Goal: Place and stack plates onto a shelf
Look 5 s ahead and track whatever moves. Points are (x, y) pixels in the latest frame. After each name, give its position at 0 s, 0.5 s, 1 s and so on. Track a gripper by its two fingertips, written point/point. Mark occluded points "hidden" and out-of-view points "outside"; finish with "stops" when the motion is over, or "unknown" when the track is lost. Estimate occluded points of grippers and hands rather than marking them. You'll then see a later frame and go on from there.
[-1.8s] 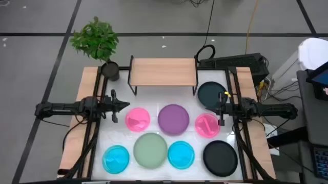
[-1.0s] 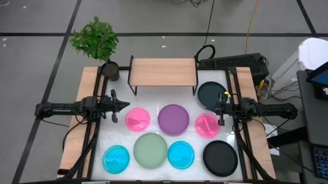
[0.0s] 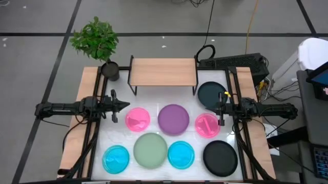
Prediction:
robot's right gripper: (205, 109)/(205, 109) (205, 109)/(205, 109) (205, 109)/(205, 109) (205, 109)/(205, 109) (208, 98)/(208, 98) (207, 99)/(207, 99) (208, 105)/(210, 102) (206, 109)/(209, 103) (207, 108)/(210, 102) (208, 106)/(209, 105) (208, 103)/(208, 103)

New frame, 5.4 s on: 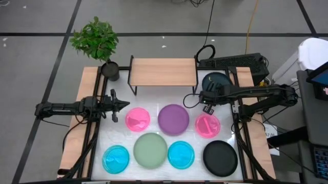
dark teal plate: (217, 85) (216, 77) (214, 69) (202, 66) (191, 61) (178, 63) (178, 66) (179, 68) stops
robot's right gripper: (210, 98)/(210, 98) (210, 91)/(210, 91) (208, 85)/(208, 85) (199, 83)/(199, 83) (189, 80)/(189, 80) (179, 81)/(179, 81) stops

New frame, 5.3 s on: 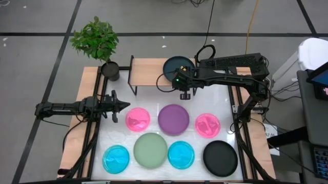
robot's left gripper: (130, 105)/(130, 105) (131, 107)/(131, 107) (130, 112)/(130, 112) (131, 115)/(131, 116) (132, 127)/(132, 129) (130, 131)/(128, 136) (131, 127)/(129, 132) (129, 125)/(128, 129) stops
robot's right gripper: (179, 84)/(179, 81) (179, 90)/(180, 84) (180, 112)/(181, 106) (178, 124)/(179, 119) (177, 138)/(177, 133) (178, 140)/(178, 134) stops

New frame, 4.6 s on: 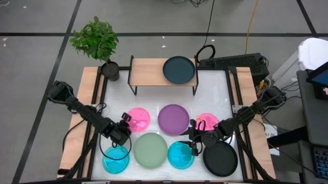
pink plastic plate: (137, 119) (137, 119) (137, 118) (141, 116) (147, 114) (152, 111) (155, 94) (149, 80) (148, 74) (147, 68) (147, 68)
robot's left gripper: (129, 126)/(128, 128) (129, 126)/(129, 127) (129, 126)/(129, 127) (131, 127)/(131, 127) (137, 128)/(137, 128) (143, 120)/(143, 120) (146, 104)/(146, 104) (144, 90)/(144, 90) (143, 84)/(143, 84) (143, 79)/(143, 79) (142, 78)/(142, 78)

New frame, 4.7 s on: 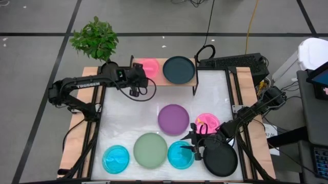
purple plate: (173, 120) (173, 120) (173, 120) (173, 120) (173, 120) (173, 120) (173, 120) (173, 120) (174, 119) (176, 117) (180, 113)
robot's left gripper: (143, 78)/(143, 79) (142, 78)/(142, 78) (143, 80)/(143, 80) (142, 77)/(142, 79) (144, 85)/(145, 87) (142, 110)/(142, 112) (138, 130)/(138, 133) (138, 136)/(138, 138) (140, 137)/(139, 139) stops
robot's right gripper: (180, 146)/(180, 140) (181, 147)/(180, 141) (181, 147)/(180, 141) (181, 147)/(180, 141) (181, 147)/(180, 141) (180, 142)/(180, 136) (180, 140)/(179, 134) (181, 136)/(181, 131) (185, 131)/(184, 126) (185, 130)/(184, 128) (184, 127)/(184, 127)

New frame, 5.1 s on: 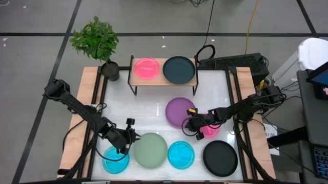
purple plate: (181, 112) (176, 116) (174, 109) (176, 95) (178, 82) (180, 68) (181, 66) (180, 68) stops
robot's right gripper: (184, 127)/(184, 127) (180, 128)/(180, 128) (177, 124)/(177, 124) (176, 116)/(176, 116) (176, 98)/(176, 98) (180, 83)/(180, 83) (180, 80)/(180, 80) (179, 82)/(179, 82) stops

